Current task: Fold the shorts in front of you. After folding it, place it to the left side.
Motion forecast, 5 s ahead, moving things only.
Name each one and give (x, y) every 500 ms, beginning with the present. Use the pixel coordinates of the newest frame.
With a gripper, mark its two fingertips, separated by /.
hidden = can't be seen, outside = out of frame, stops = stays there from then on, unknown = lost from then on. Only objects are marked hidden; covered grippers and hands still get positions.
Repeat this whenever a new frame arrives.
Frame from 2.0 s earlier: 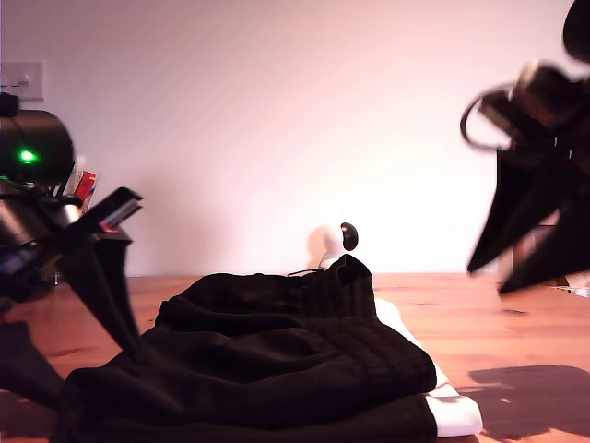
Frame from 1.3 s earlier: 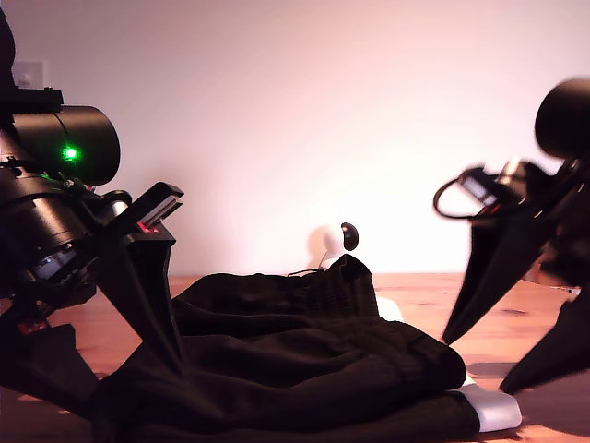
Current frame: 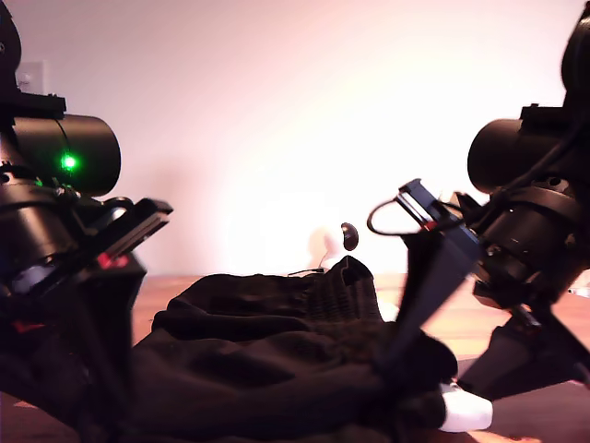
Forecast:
black shorts with white waistband: (281, 364) (273, 365) (272, 373) (246, 294) (245, 268) (240, 298) (239, 323) (231, 324) (230, 320) (229, 320) (231, 326)
left gripper: (124, 432)/(100, 438) (120, 439)/(109, 441) (66, 441)/(53, 441) (78, 215)/(65, 221) (103, 156)/(95, 167) (130, 218)/(121, 225) (142, 270)/(133, 278) (145, 265)/(118, 282) (128, 245)/(102, 261) (122, 236)/(108, 247) (122, 232)/(115, 240)
right gripper: (380, 364)/(450, 395) (417, 397)/(447, 402) (458, 411)/(473, 404) (415, 249)/(435, 234) (369, 164)/(391, 154) (325, 201)/(343, 200) (299, 268)/(315, 270) (278, 263)/(301, 275) (265, 221)/(286, 240) (249, 224)/(265, 240) (231, 280)/(243, 288)

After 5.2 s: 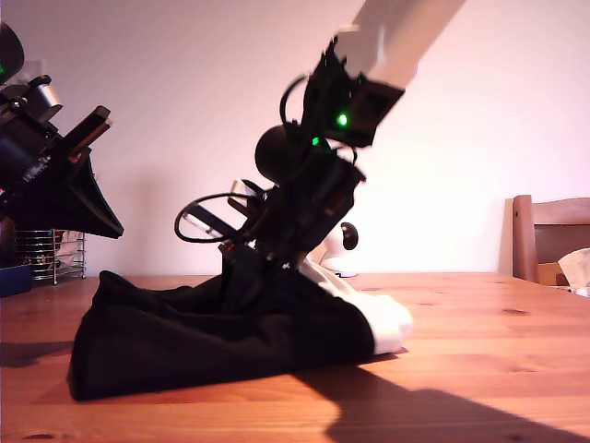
black shorts with white waistband: (232, 330) (239, 365) (266, 357) (293, 350) (320, 342) (327, 340) (327, 340) (327, 340) (327, 341) (320, 342) (294, 344)
left gripper: (124, 232)/(118, 238) (132, 226)/(127, 233) (149, 230)/(143, 237) (165, 234)/(159, 242) (182, 238)/(175, 246) stops
right gripper: (223, 317)/(234, 319) (282, 333)/(296, 333) (301, 297)/(319, 300) (320, 260)/(343, 267) (339, 224)/(366, 234) (341, 220)/(372, 228) (335, 232)/(371, 236) (332, 240)/(370, 242) (335, 252)/(384, 256) (319, 275)/(383, 287) (279, 268)/(341, 291)

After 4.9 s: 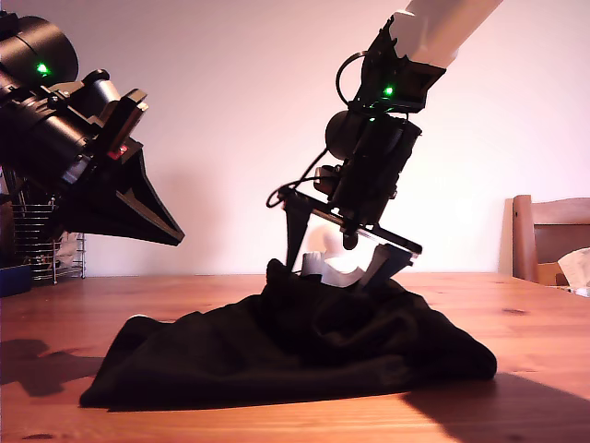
black shorts with white waistband: (297, 343) (284, 345) (284, 345) (284, 345) (284, 345) (284, 345) (284, 345) (288, 346) (315, 346) (336, 345) (297, 348)
left gripper: (183, 236)/(177, 246) (186, 234)/(179, 244) (184, 237)/(177, 246) (182, 240)/(176, 249) (181, 242)/(174, 250) (181, 243)/(173, 251) (180, 243)/(172, 253) (180, 243)/(173, 252) (180, 243)/(172, 253) (166, 256)/(158, 265) (134, 284)/(126, 291)
right gripper: (288, 277)/(350, 298) (253, 240)/(313, 270) (253, 253)/(312, 274) (253, 265)/(310, 278) (251, 274)/(309, 282) (249, 282)/(307, 287) (247, 290)/(305, 292) (285, 295)/(316, 294) (337, 296)/(348, 294) (354, 285)/(366, 283) (306, 262)/(319, 260)

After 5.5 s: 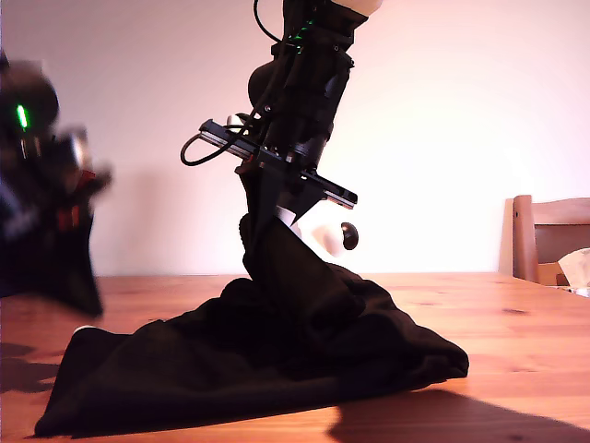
black shorts with white waistband: (259, 351) (239, 343) (212, 319) (212, 322) (212, 323) (212, 352) (199, 348) (191, 345) (189, 346) (189, 353) (189, 354)
left gripper: (102, 313)/(95, 317) (107, 355)/(99, 361) (110, 351)/(101, 357) (130, 317)/(121, 324) (33, 256)/(26, 263) (18, 192)/(13, 198) (22, 188)/(17, 195) (28, 184)/(23, 192) (37, 183)/(31, 190) (46, 179)/(41, 186) (49, 176)/(44, 184)
right gripper: (257, 240)/(273, 238) (211, 205)/(230, 203) (135, 137)/(164, 132) (132, 152)/(167, 148) (134, 157)/(169, 150) (95, 288)/(127, 283) (31, 259)/(75, 279) (15, 216)/(59, 253) (46, 162)/(105, 219) (58, 177)/(125, 240) (108, 234)/(170, 269)

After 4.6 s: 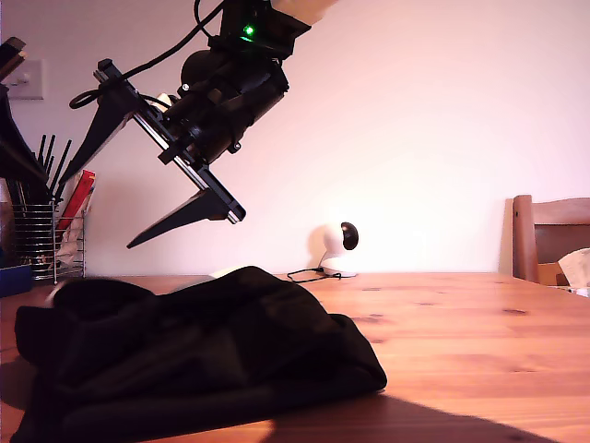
left gripper: (48, 178)/(43, 186) (49, 177)/(44, 184) (48, 179)/(43, 186) (48, 179)/(43, 186) (44, 180)/(39, 187) (29, 177)/(23, 184) (55, 175)/(49, 182) (70, 175)/(65, 183) (48, 178)/(43, 186) (26, 180)/(20, 188) (35, 167)/(30, 175)
right gripper: (59, 184)/(127, 247) (124, 240)/(174, 269) (184, 273)/(190, 275) (172, 305)/(178, 306) (73, 289)/(91, 291) (0, 235)/(9, 255) (91, 261)/(95, 273) (175, 277)/(183, 277) (218, 234)/(225, 235) (260, 190)/(266, 193) (257, 171)/(262, 174)

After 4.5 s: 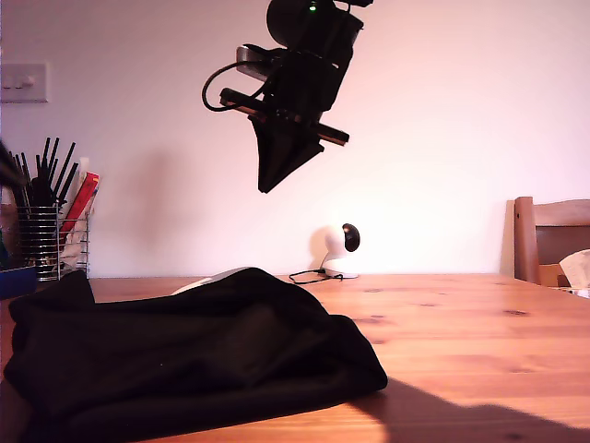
black shorts with white waistband: (183, 355) (183, 355) (183, 355) (183, 355) (183, 356) (182, 357) (181, 357) (181, 356) (186, 356) (207, 356) (245, 355)
left gripper: (26, 180)/(20, 188) (35, 167)/(30, 175) (45, 165)/(40, 173) (92, 219)/(86, 227) (161, 312)/(154, 319) (171, 346)/(164, 351) (169, 346)/(161, 353) (167, 347)/(159, 353) (172, 347)/(165, 354) (203, 344)/(196, 349) (221, 342)/(214, 348)
right gripper: (260, 190)/(266, 193) (257, 171)/(262, 174) (270, 190)/(275, 192) (303, 228)/(308, 230) (324, 240)/(340, 240) (320, 267)/(355, 273) (299, 273)/(345, 304) (276, 282)/(333, 321) (268, 309)/(330, 327) (301, 322)/(332, 330) (337, 329)/(348, 331)

